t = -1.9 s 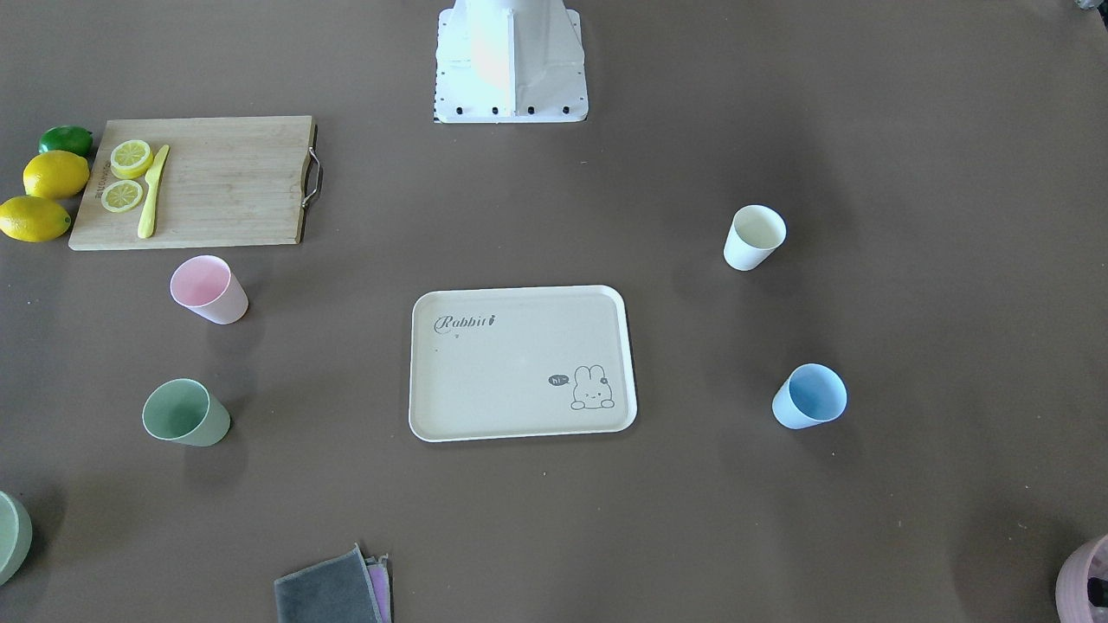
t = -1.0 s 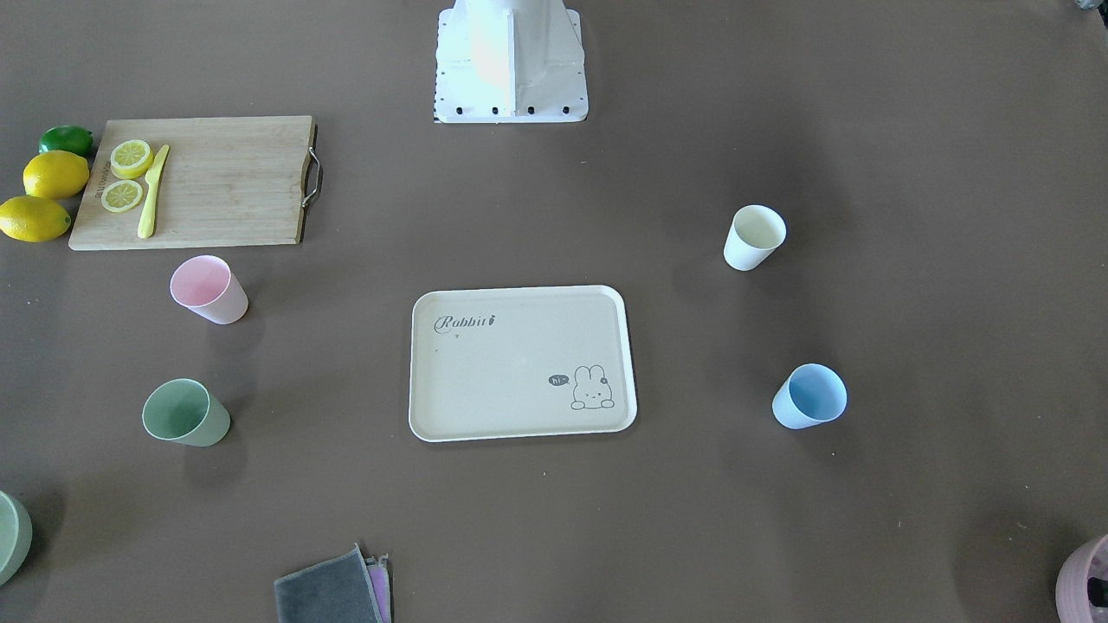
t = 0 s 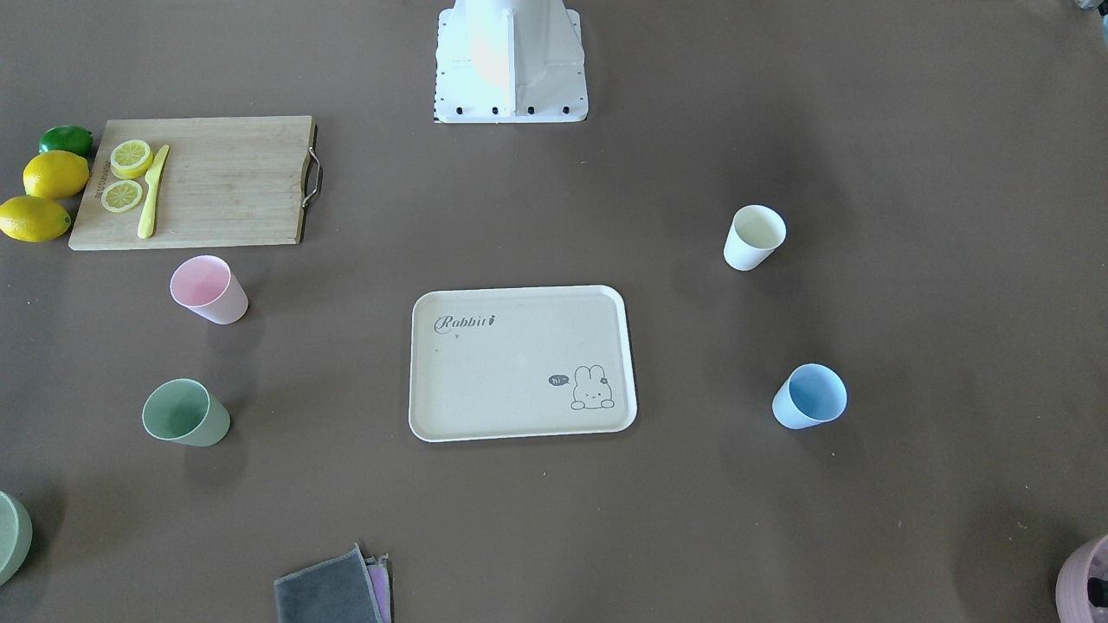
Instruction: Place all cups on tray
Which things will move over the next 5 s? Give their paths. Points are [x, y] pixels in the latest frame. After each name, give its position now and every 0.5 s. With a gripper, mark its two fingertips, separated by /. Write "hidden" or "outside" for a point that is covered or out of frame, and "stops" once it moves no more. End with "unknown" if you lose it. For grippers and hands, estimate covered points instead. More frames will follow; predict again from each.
pink cup: [210, 289] [210, 289] [210, 289] [210, 289] [210, 289] [210, 289] [209, 289] [210, 290] [227, 299] [290, 308] [366, 316]
robot's left gripper: outside outside outside/[1094, 192] outside/[1085, 178] outside/[1083, 180] outside/[1084, 182] outside/[1085, 186] outside/[1063, 201] [1024, 239]/[968, 236] [901, 248]/[847, 243] [837, 249]/[786, 240]
robot's right gripper: outside outside outside outside [55, 270]/outside [188, 276]/[131, 291] [201, 287]/[152, 298] [189, 292]/[184, 293] [203, 302]/[202, 302] [251, 323]/[249, 323] [343, 322]/[341, 322]

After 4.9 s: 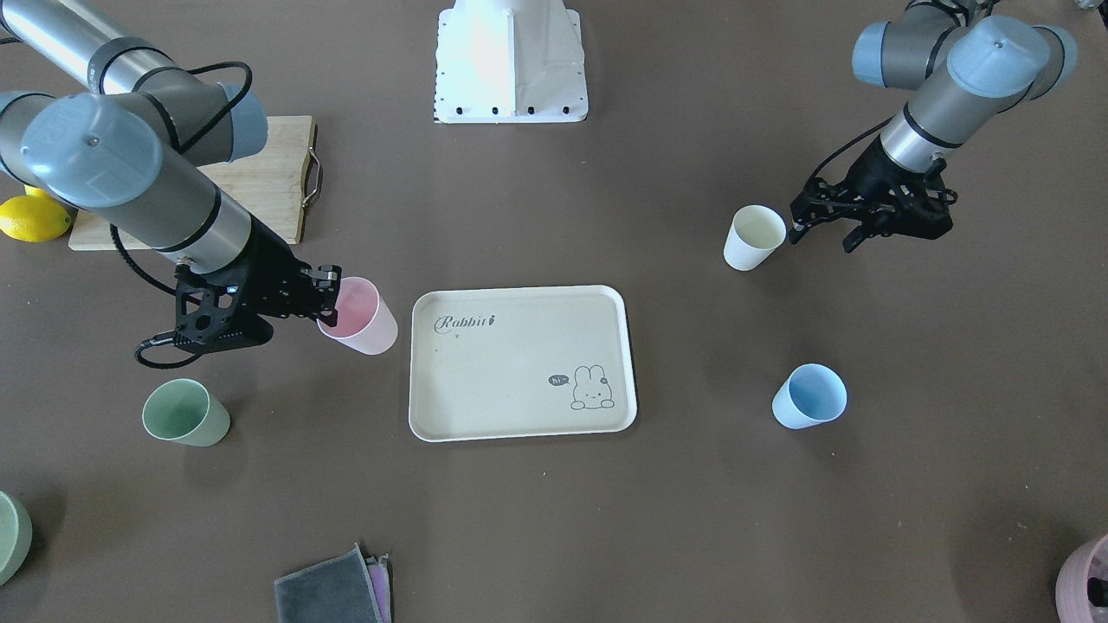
pink cup: [358, 315] [417, 324] [433, 327] [444, 328] stops
cream cup: [753, 237] [753, 237] [718, 247] [678, 258] [643, 281] [613, 318] [599, 337] stops
green cup: [185, 412] [185, 412] [185, 412] [185, 412] [185, 412] [185, 412] [185, 412] [185, 412] [229, 404] [303, 392] [377, 379]
robot's left gripper: [842, 250]/[792, 241] [807, 245]/[765, 235] [775, 242]/[758, 239] [720, 249]/[719, 249] [653, 296]/[652, 296] [627, 331]/[626, 331] [627, 348]/[592, 346] [640, 346]/[577, 345] [757, 385]/[691, 381] [911, 410]/[841, 401] [883, 400]/[818, 392]
robot's right gripper: [334, 322]/[331, 322] [397, 331]/[395, 331] [421, 334]/[419, 335] [437, 330]/[418, 332] [387, 339]/[325, 348] [241, 401]/[169, 410] [164, 430]/[90, 440] [179, 409]/[110, 418] [183, 408]/[157, 412] [237, 409]/[235, 410] [356, 385]/[354, 386]

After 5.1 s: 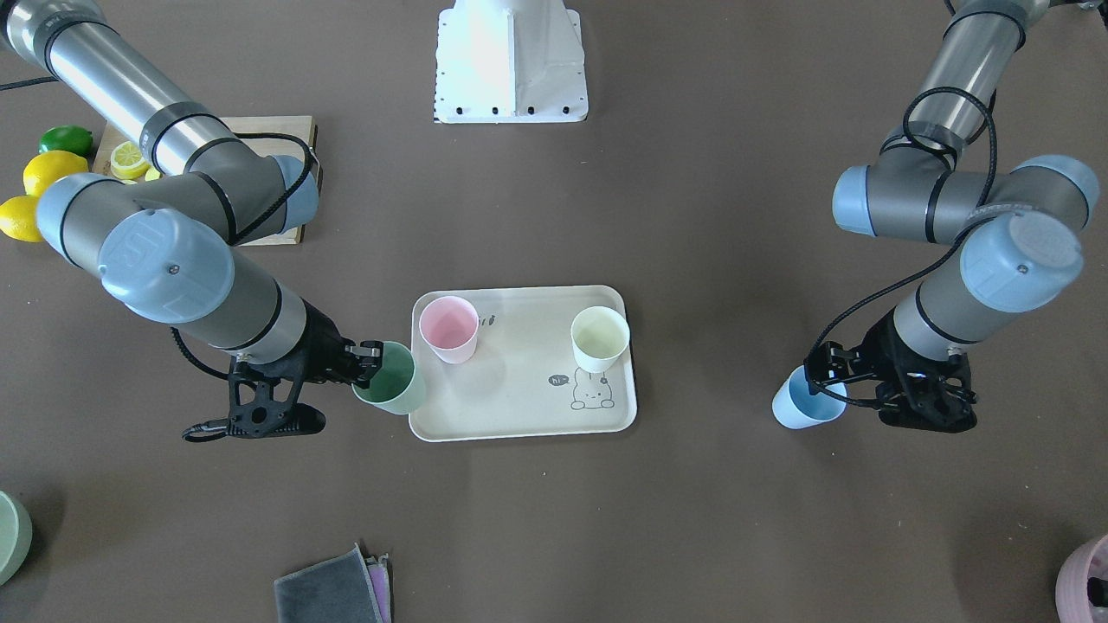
green cup: [388, 377] [403, 377] [418, 377] [433, 377] stops
blue cup: [809, 396] [749, 389] [689, 381] [629, 374] [607, 383] [587, 391] stops
robot's left gripper: [876, 398]/[812, 390] [845, 395]/[817, 391] [794, 410]/[792, 410] [657, 378]/[656, 378] [614, 370]/[611, 370] [667, 375]/[608, 375] [903, 334]/[826, 322] outside outside outside outside
robot's right gripper: [366, 382]/[364, 383] [403, 370]/[401, 370] [423, 369]/[391, 371] [311, 389]/[243, 396] [177, 395]/[108, 407] [144, 384]/[75, 396] [20, 374]/outside outside outside outside outside

